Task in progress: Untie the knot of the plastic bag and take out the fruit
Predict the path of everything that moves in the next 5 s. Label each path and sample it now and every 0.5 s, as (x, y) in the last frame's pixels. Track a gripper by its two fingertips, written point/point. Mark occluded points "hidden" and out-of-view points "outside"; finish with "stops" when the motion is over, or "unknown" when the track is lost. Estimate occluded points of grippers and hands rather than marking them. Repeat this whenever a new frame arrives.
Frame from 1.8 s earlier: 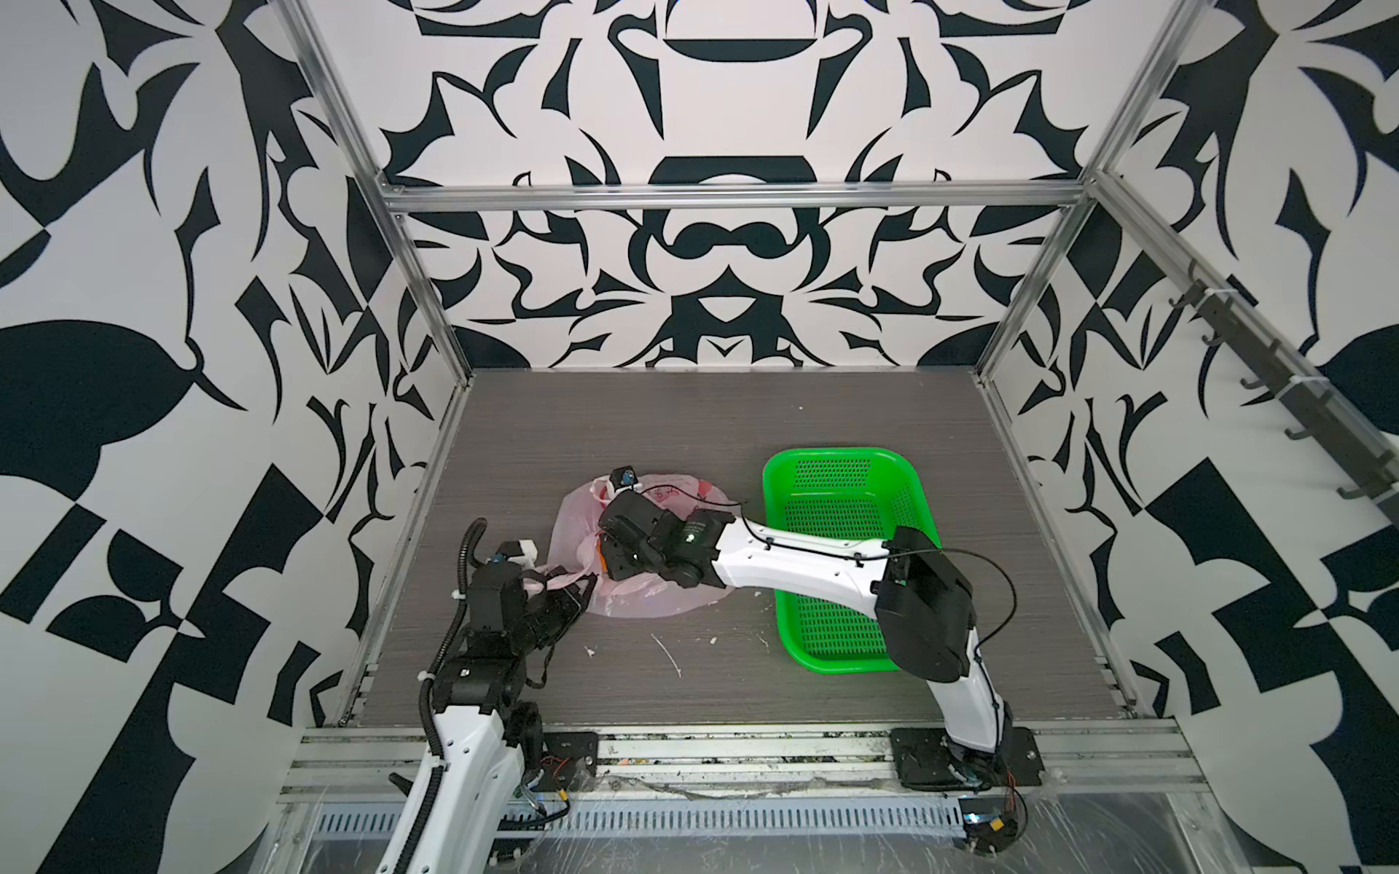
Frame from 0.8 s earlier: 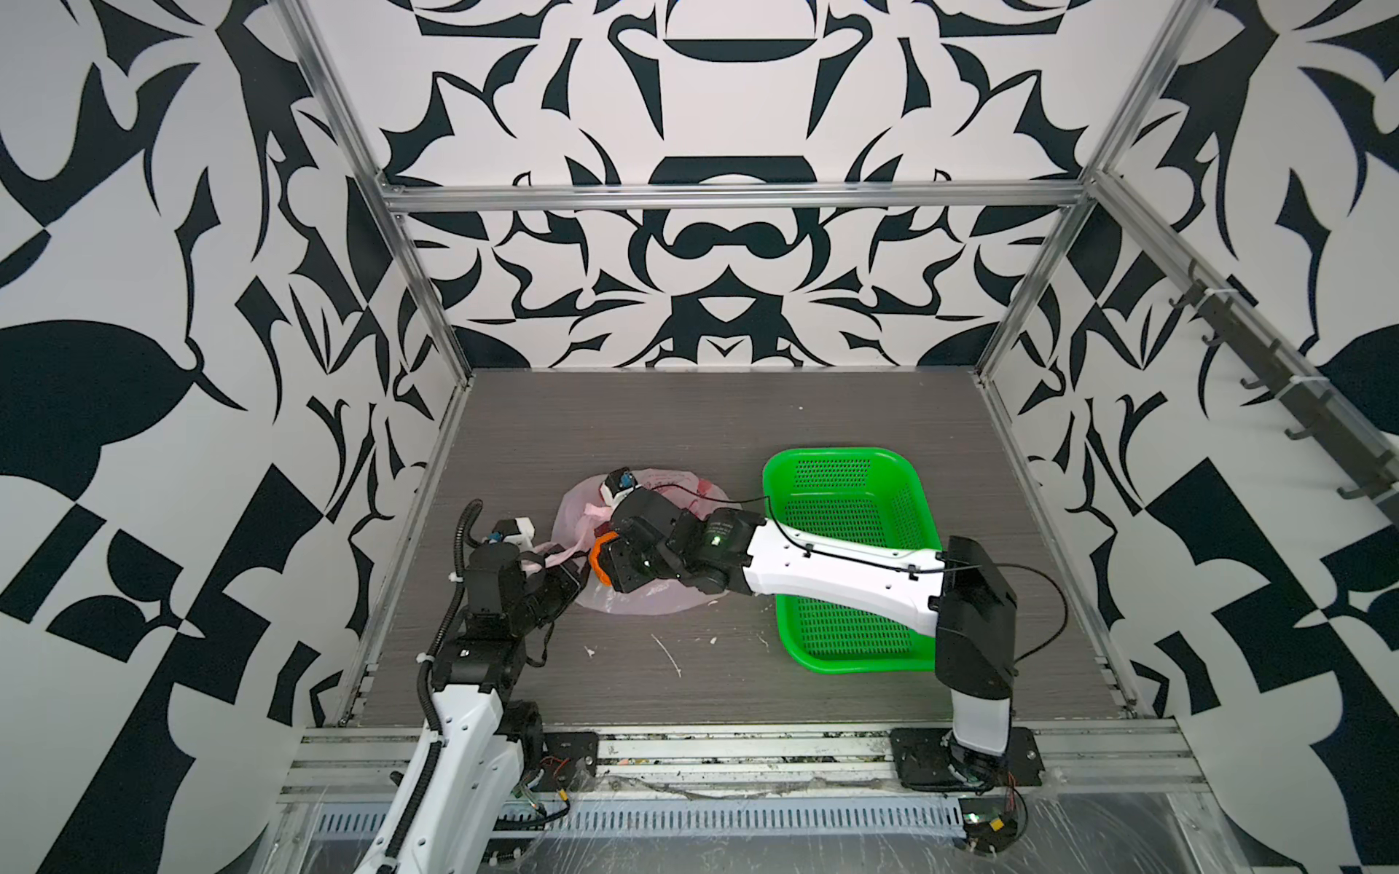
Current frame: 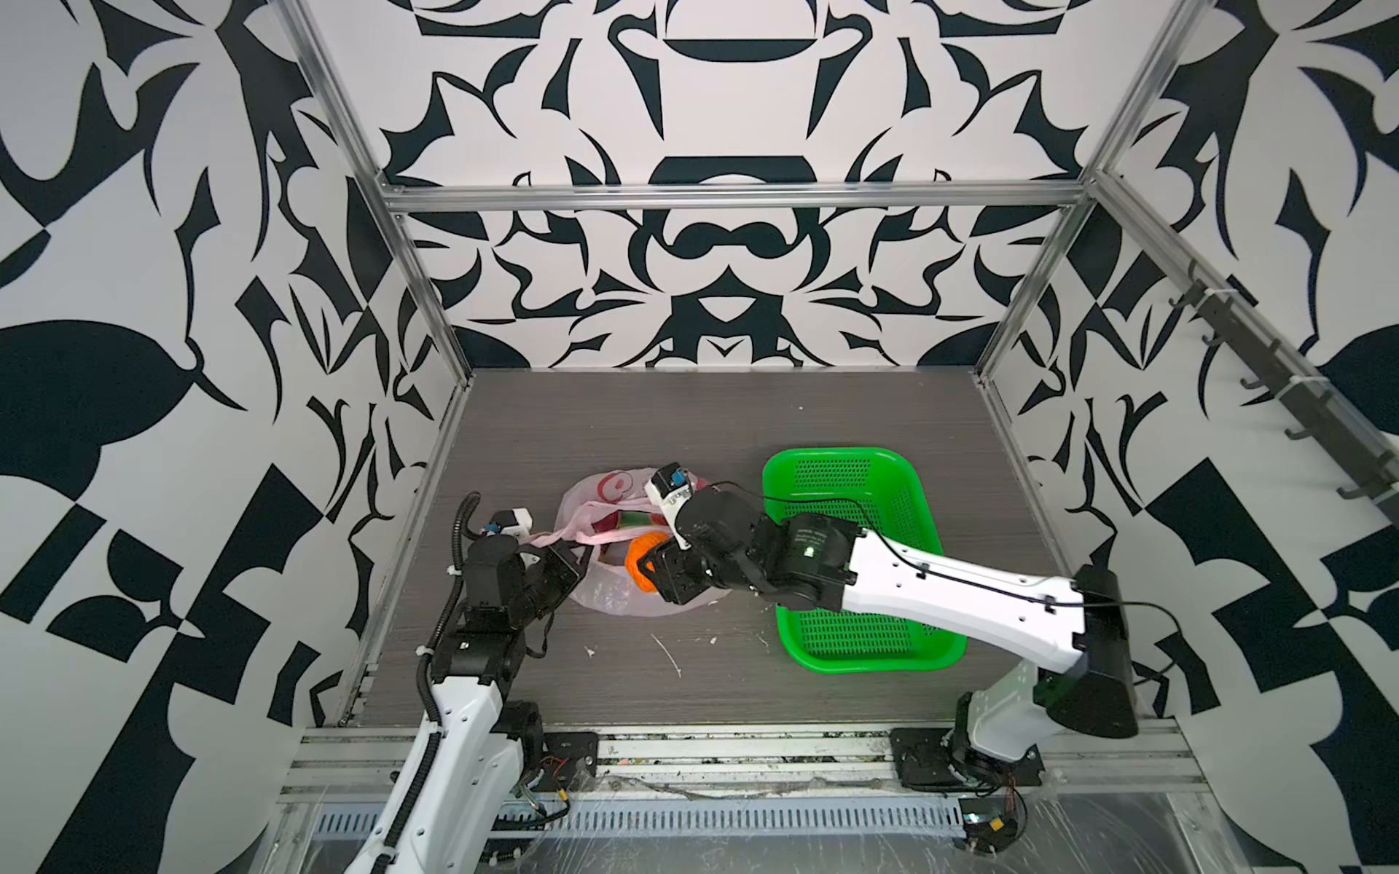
orange: (649, 562) (750, 520) (790, 520) (801, 520) (799, 515) (798, 513) (798, 513) (798, 513) (798, 513) hidden (798, 513)
right gripper: (647, 583)/(654, 542) (752, 542)/(750, 500) (788, 540)/(788, 500) (796, 536)/(797, 500) (790, 530)/(794, 495) (789, 529)/(794, 494) (789, 529)/(794, 494) (787, 529)/(794, 490) (794, 520)/(796, 481) (750, 549)/(745, 508) (706, 618)/(696, 575)

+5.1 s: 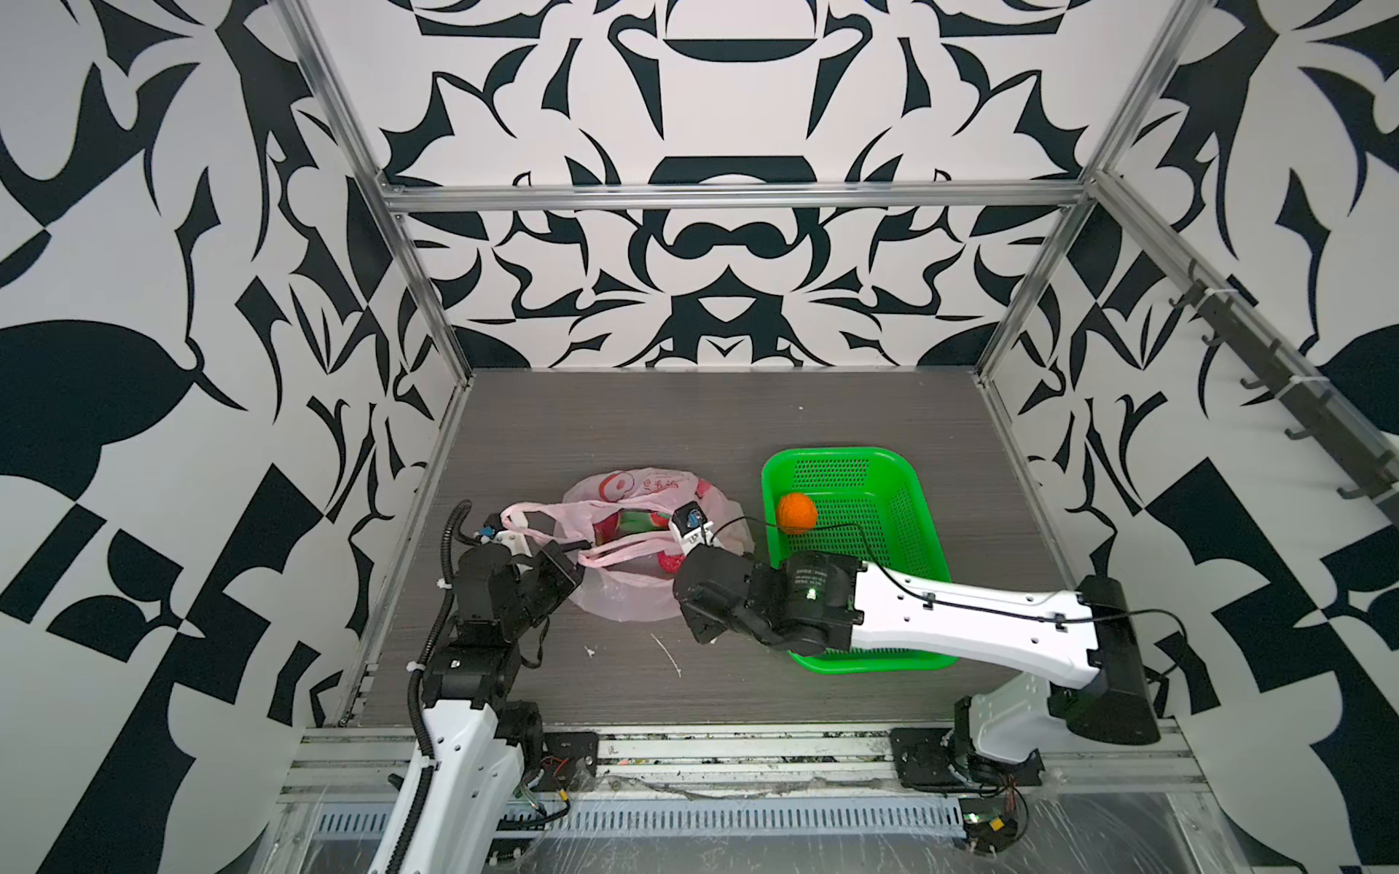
left gripper: (586, 542)/(590, 546) (584, 557)/(588, 562) (588, 583)/(592, 588) (597, 597)/(601, 601) stops
right gripper: (697, 634)/(686, 590) (643, 636)/(627, 594) (614, 612)/(601, 568) (638, 610)/(627, 566) (640, 607)/(632, 564) (625, 586)/(625, 542) (622, 578)/(622, 534) (618, 573)/(616, 530) (616, 567)/(612, 524) stops

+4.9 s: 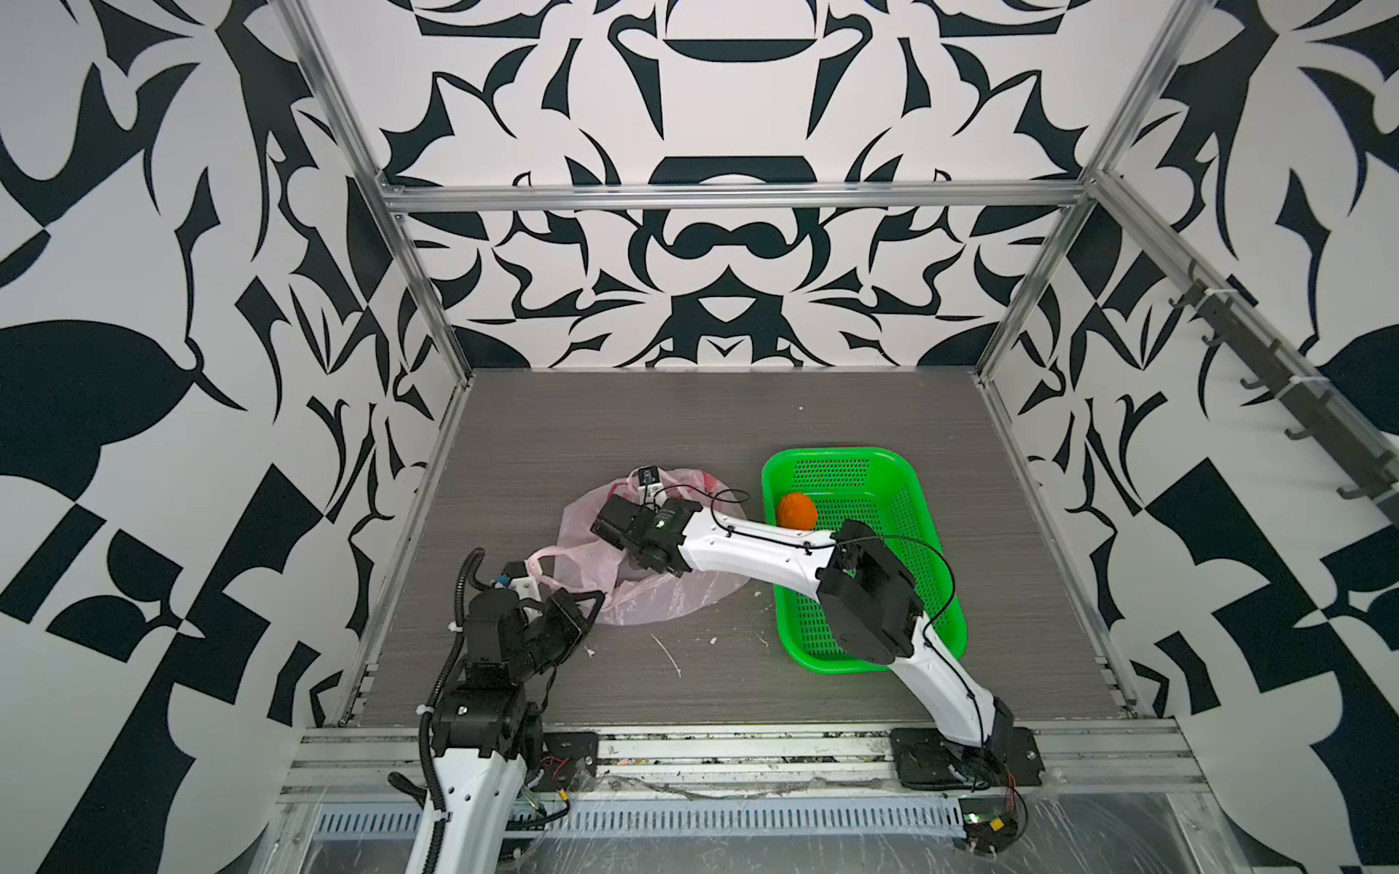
red fruit: hidden hidden hidden hidden hidden hidden hidden hidden (592, 481) (621, 461) hidden
right gripper: (614, 562)/(612, 520) (619, 566)/(614, 524) (620, 574)/(616, 532) (622, 576)/(617, 537) (619, 569)/(611, 532) (614, 557)/(603, 520) (612, 554)/(602, 516) (612, 546)/(601, 509) (600, 511)/(592, 470) (652, 481)/(648, 440) (775, 476)/(774, 438)

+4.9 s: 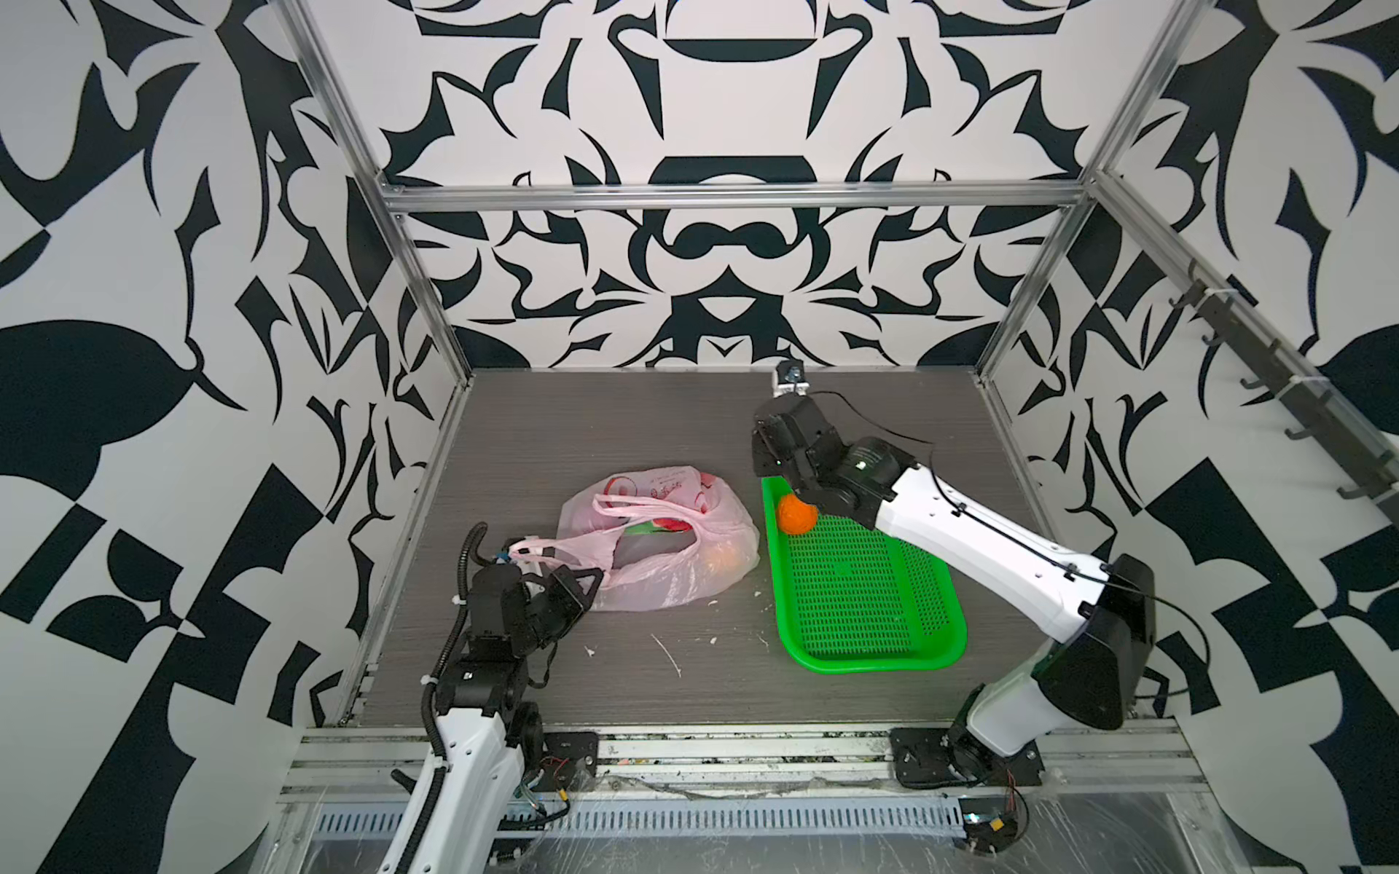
right gripper: (769, 472)/(767, 433) (795, 494)/(799, 459) (821, 516)/(831, 486) (825, 522)/(840, 495) (825, 524)/(843, 499) (823, 524)/(845, 500) (821, 522)/(849, 502) (826, 509)/(859, 498) (747, 546)/(754, 516) (676, 587)/(662, 546) (629, 614)/(612, 571)

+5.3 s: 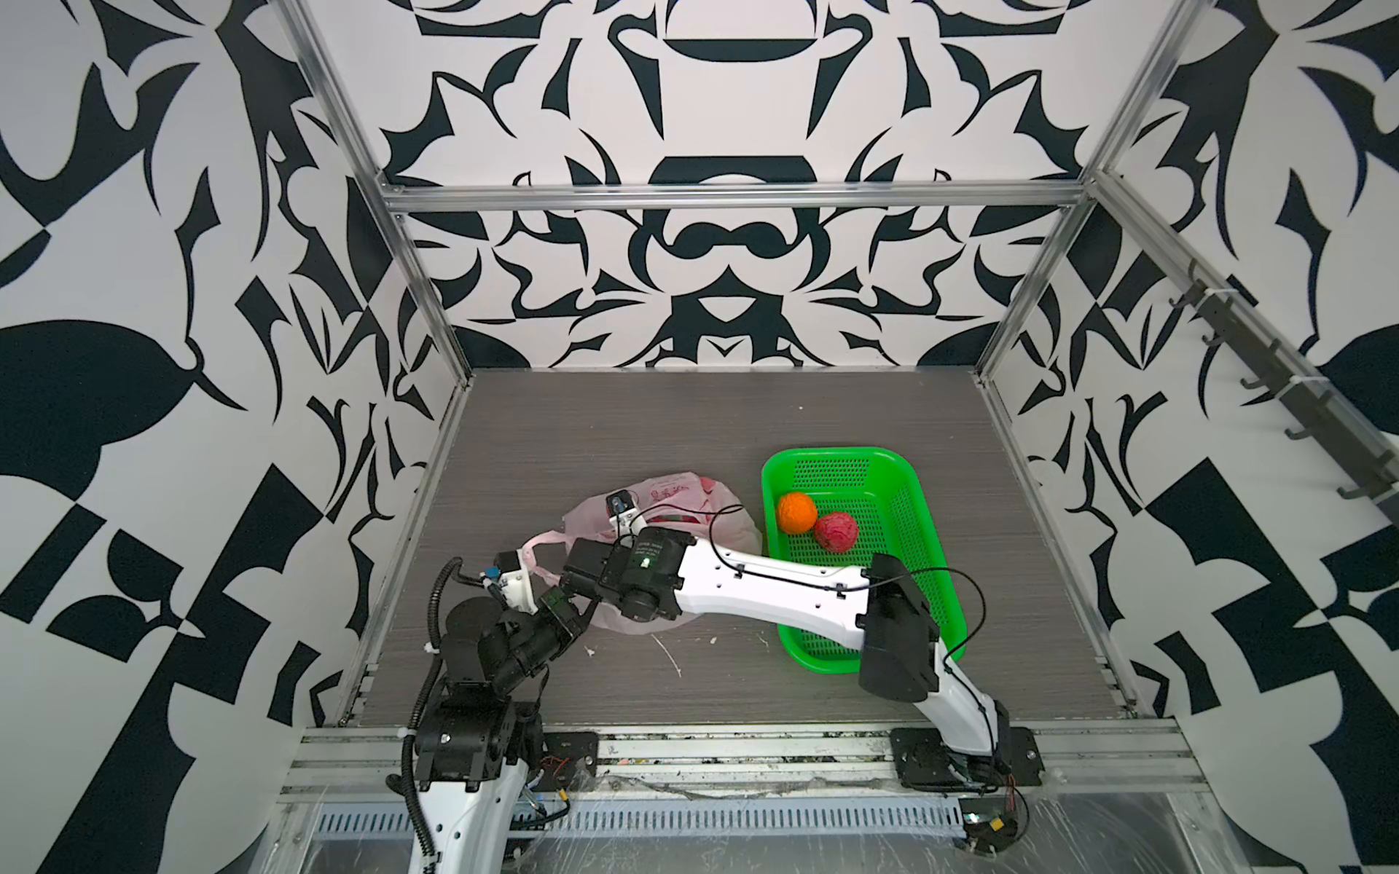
pink plastic bag: (651, 551) (651, 556) (650, 557) (652, 557) (655, 557) (658, 557) (672, 558) (682, 558) stops
left gripper: (597, 586)/(601, 590) (604, 600)/(608, 605) (610, 604)/(615, 608) (614, 604)/(619, 608) (614, 600)/(619, 605) (614, 597)/(619, 601) (655, 594)/(659, 598) (679, 594)/(683, 599) stops
right gripper: (612, 610)/(601, 566) (653, 620)/(642, 576) (684, 622)/(674, 579) (694, 611)/(686, 568) (697, 592)/(689, 550) (699, 572)/(693, 533) (706, 569)/(700, 530) (711, 563)/(704, 524) stops

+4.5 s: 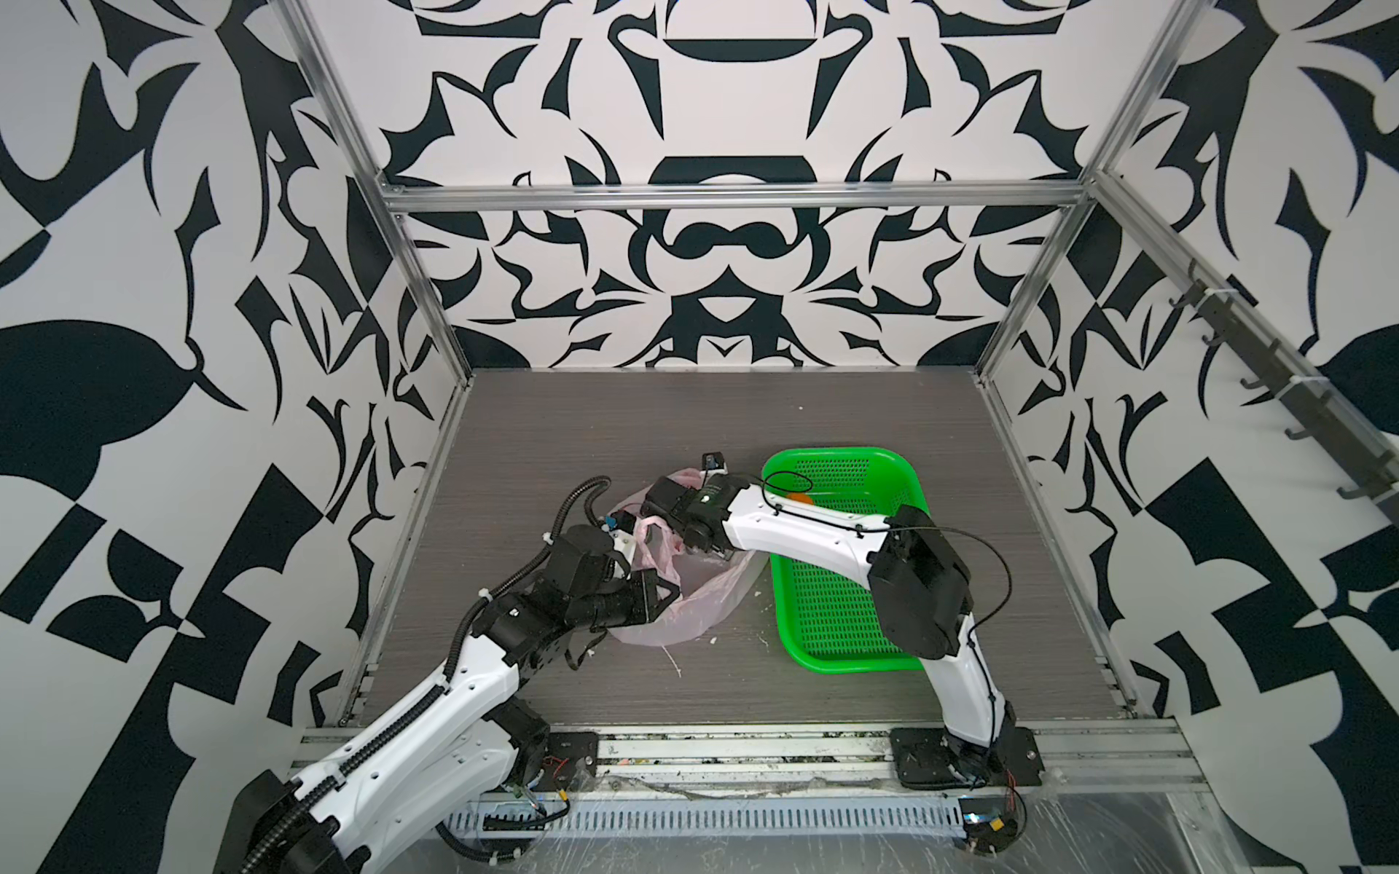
left gripper: (678, 588)/(682, 592) (678, 588)/(682, 592) (678, 588)/(682, 592) (674, 591)/(678, 595) (667, 596)/(671, 600) (656, 603)/(661, 607) (648, 603)/(653, 607) stops
right gripper: (715, 553)/(708, 516) (716, 553)/(710, 516) (717, 553)/(712, 516) (717, 554)/(713, 517) (717, 556)/(713, 519) (717, 562)/(711, 525) (703, 577)/(694, 540) (689, 585)/(680, 548) (676, 584)/(667, 547) (662, 583)/(654, 546) (657, 581)/(648, 544)

